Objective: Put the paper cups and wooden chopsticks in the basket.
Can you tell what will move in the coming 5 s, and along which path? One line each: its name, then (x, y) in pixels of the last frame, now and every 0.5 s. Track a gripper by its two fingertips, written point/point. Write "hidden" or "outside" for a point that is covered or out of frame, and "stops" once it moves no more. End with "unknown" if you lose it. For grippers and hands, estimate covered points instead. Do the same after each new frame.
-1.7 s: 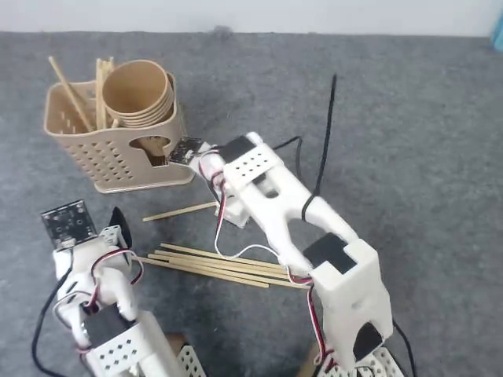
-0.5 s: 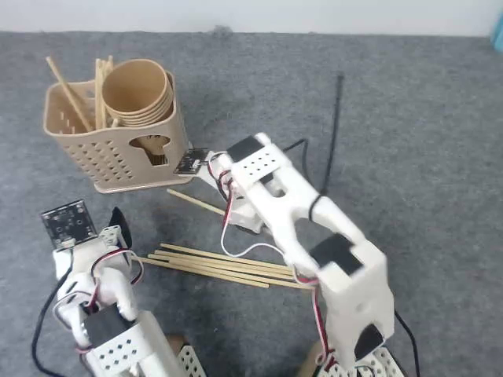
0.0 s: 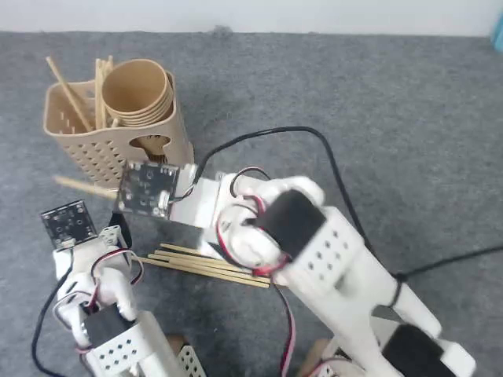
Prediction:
wooden chopstick: (135, 200) (80, 83) (62, 67) (63, 108) (64, 128) stops
left gripper: (85, 217)/(116, 207) (85, 217)/(116, 207) (85, 217)/(116, 207) (85, 217)/(116, 207) (85, 217)/(116, 207) (85, 217)/(116, 207) (94, 217)/(126, 209) (111, 220)/(143, 216) (127, 225)/(159, 224) (145, 230)/(169, 243) (164, 236)/(178, 264)
right gripper: (165, 214)/(168, 206) (84, 108)/(95, 102) (56, 77)/(68, 72) (74, 81)/(96, 71) (122, 113)/(150, 98) (191, 146)/(219, 131) (295, 193)/(320, 185) (354, 230)/(376, 228) (371, 249)/(390, 251) (375, 253)/(392, 257) (375, 254)/(392, 257)

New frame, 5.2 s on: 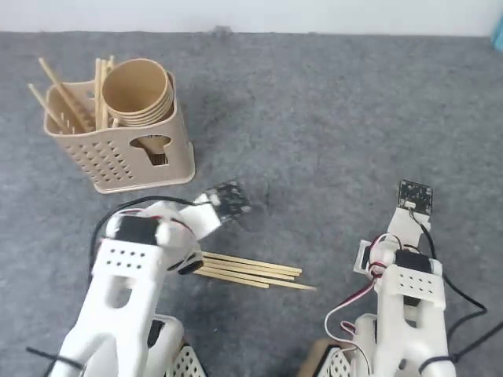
wooden chopstick: (64, 127) (64, 127) (64, 127) (64, 127) (64, 127) (64, 127) (68, 126) (74, 125) (81, 121) (89, 118) (95, 115)
wooden chopstick: (231, 258) (231, 258) (232, 259) (229, 250) (216, 206) (203, 162) (110, 107) (38, 67) (53, 85) (67, 103) (79, 118)
wooden chopstick: (227, 263) (225, 267) (223, 272) stops
wooden chopstick: (221, 267) (219, 271) (218, 275) stops
wooden chopstick: (198, 271) (197, 275) (195, 280) stops
left gripper: (171, 239)/(182, 273) (179, 243)/(186, 267) (188, 247)/(190, 262) (194, 242)/(193, 250) (191, 204)/(194, 211) (189, 167)/(194, 172) (92, 97)/(98, 97) (17, 46)/(27, 42) (32, 72)/(58, 67) (48, 98)/(88, 92) (80, 142)/(128, 140)

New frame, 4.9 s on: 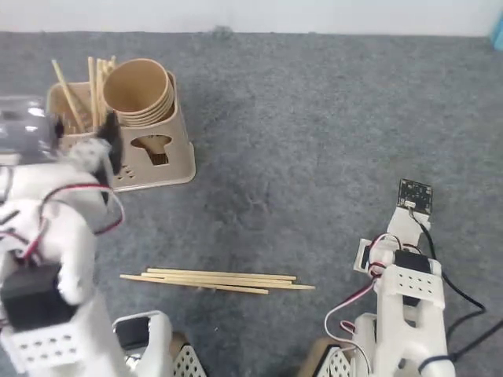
wooden chopstick: (222, 274) (222, 274) (222, 274) (222, 274) (222, 273) (222, 265) (223, 240) (209, 175) (138, 136) (66, 97) (38, 85)
wooden chopstick: (217, 279) (217, 279) (217, 279) (217, 279) (218, 278) (219, 272) (221, 249) (217, 191) (207, 193) (197, 195) (193, 196)
wooden chopstick: (240, 284) (240, 284) (240, 284) (240, 283) (240, 283) (238, 272) (234, 256) (227, 254) stops
left gripper: (60, 119)/(112, 112) (163, 232)/(189, 253) (196, 267)/(197, 291) (197, 268)/(198, 289) (197, 268)/(199, 287) (199, 264)/(201, 277) (201, 245)/(203, 254) (181, 189)/(187, 195) (114, 142)/(121, 142) (47, 94)/(54, 89) (23, 79)/(30, 72)

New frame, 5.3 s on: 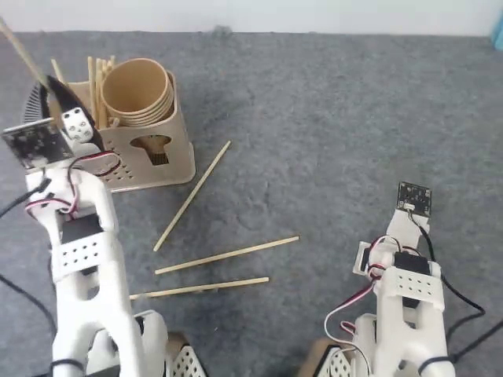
wooden chopstick: (49, 85) (105, 140) stops
wooden chopstick: (193, 196) (193, 196) (193, 196) (193, 196) (193, 196) hidden hidden hidden (28, 86) (26, 79) (41, 82)
left gripper: (41, 80)/(49, 75) (8, 79)/(46, 63) (63, 118)/(112, 112) (136, 163)/(177, 170) (186, 183)/(218, 198) (198, 172)/(221, 187) (188, 164)/(195, 168) (110, 128)/(114, 129) (31, 93)/(34, 90) (0, 68)/(2, 63) (1, 69)/(14, 60)

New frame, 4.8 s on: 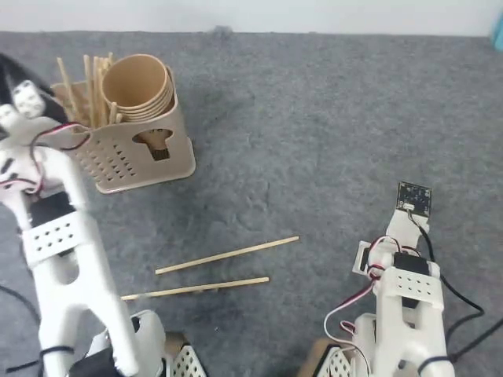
wooden chopstick: (25, 72) (65, 97) (97, 116) stops
wooden chopstick: (227, 254) (227, 254) (227, 254) (227, 254) (227, 254) (215, 224) (203, 194) (169, 149) (53, 110) (20, 85) (39, 74)
left gripper: (0, 58)/(2, 53) (2, 86)/(32, 71) (37, 129)/(88, 114) (177, 220)/(216, 234) (208, 246)/(223, 274) (201, 218)/(213, 238) (194, 190)/(204, 201) (163, 149)/(172, 153) (45, 112)/(49, 108) (3, 76)/(8, 70) (24, 62)/(31, 56)

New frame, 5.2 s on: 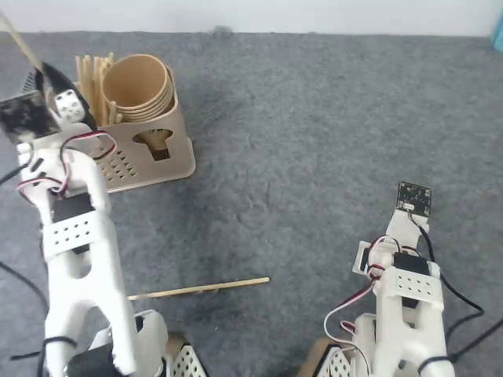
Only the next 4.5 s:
wooden chopstick: (46, 79) (82, 104) (97, 115) stops
wooden chopstick: (193, 289) (193, 289) (193, 289) (193, 289) (193, 289) (194, 287) (193, 283) (192, 279) hidden hidden
left gripper: (36, 68)/(44, 63) (19, 74)/(46, 58) (80, 130)/(121, 126) (191, 241)/(204, 271) (204, 271)/(214, 295) (206, 276)/(213, 294) (211, 272)/(216, 284) (200, 250)/(202, 256) (121, 160)/(126, 160) (42, 69)/(49, 64)

